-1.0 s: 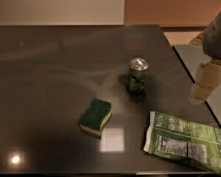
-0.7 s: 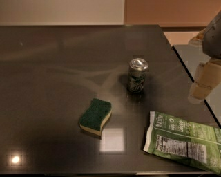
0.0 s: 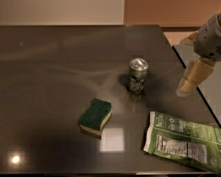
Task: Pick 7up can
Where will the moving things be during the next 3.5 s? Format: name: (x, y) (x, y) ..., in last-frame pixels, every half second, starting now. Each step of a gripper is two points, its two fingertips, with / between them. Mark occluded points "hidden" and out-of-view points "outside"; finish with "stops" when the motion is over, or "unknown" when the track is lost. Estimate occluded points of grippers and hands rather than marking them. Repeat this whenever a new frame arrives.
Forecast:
silver 7up can: (137, 75) (137, 75) (137, 75) (137, 75) (137, 75) (136, 74) (136, 61) (136, 49)
robot gripper: (180, 94)/(180, 43) (168, 93)/(170, 46) (157, 91)/(160, 49) (146, 90)/(150, 52) (139, 88)/(143, 56) (133, 79)/(139, 60) (133, 65)/(139, 46) (133, 52)/(139, 32)

